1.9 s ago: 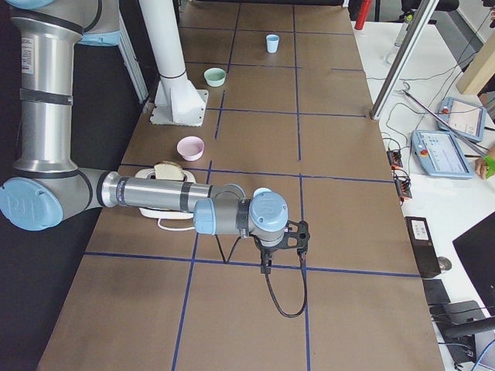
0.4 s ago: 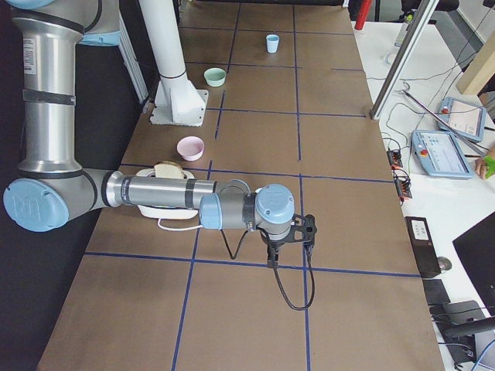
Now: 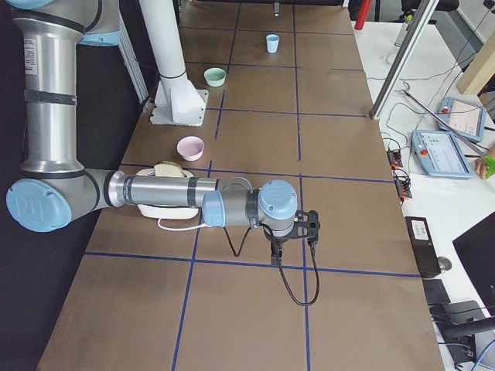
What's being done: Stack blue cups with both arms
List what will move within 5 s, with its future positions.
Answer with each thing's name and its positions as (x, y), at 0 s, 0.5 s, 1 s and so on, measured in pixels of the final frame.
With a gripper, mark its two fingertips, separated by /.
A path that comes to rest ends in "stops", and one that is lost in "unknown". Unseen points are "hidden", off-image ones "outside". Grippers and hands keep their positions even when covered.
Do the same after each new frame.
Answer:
light blue cup: (272, 43) (272, 43) (272, 43) (272, 44) (272, 45) (273, 48) (274, 52) (270, 67) (266, 82) (263, 93) (261, 99)
left gripper (near arm): (276, 266)/(276, 261) (277, 264)/(277, 259) (278, 262)/(278, 257) (279, 259)/(279, 255) (280, 255)/(280, 251) (279, 239)/(279, 234) (278, 222)/(278, 218) (275, 220)/(275, 215) (272, 219)/(272, 213) stops
right gripper (far arm): (276, 16)/(276, 13) (274, 26)/(274, 23) (272, 37)/(272, 33) (271, 39)/(271, 36) (272, 39)/(272, 37) (273, 43)/(273, 40) (274, 46)/(274, 44) (270, 61)/(270, 58) (265, 77)/(266, 74) (262, 88)/(263, 85) (261, 93)/(261, 90)

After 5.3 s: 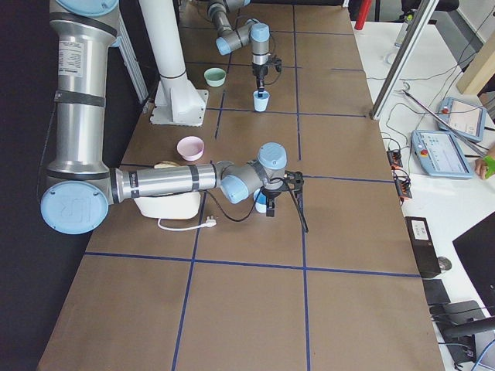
light blue cup: (263, 200) (263, 200) (263, 200) (263, 200) (262, 200) (262, 199) (272, 171) (284, 122) (268, 95) (262, 87) (261, 87)
left gripper (near arm): (270, 216)/(270, 211) (270, 216)/(270, 210) (267, 218)/(267, 211) (263, 218)/(264, 211) (262, 213)/(263, 207) (262, 208)/(262, 203) (271, 182)/(271, 177) (282, 130)/(282, 126) (264, 99)/(266, 97) (258, 90)/(260, 88) (257, 89)/(258, 88)
right gripper (far arm): (261, 96)/(261, 93) (260, 98)/(260, 95) (265, 88)/(265, 84) (271, 76)/(271, 72) (276, 64)/(278, 60) (282, 52)/(284, 48) (285, 31)/(285, 28) (282, 15)/(282, 12) outside outside outside

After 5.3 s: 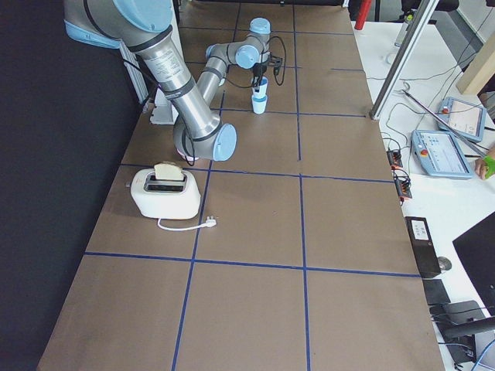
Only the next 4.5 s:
light blue cup: (260, 87) (259, 97) hidden hidden hidden (259, 100) stops
left gripper (near arm): (256, 89)/(258, 87) (255, 92)/(258, 91) (264, 113)/(267, 111) (278, 146)/(281, 143) (285, 186)/(289, 184) (281, 230)/(286, 229) (272, 250)/(277, 250) (264, 271)/(268, 270) (264, 277)/(266, 273) (265, 277)/(265, 273)

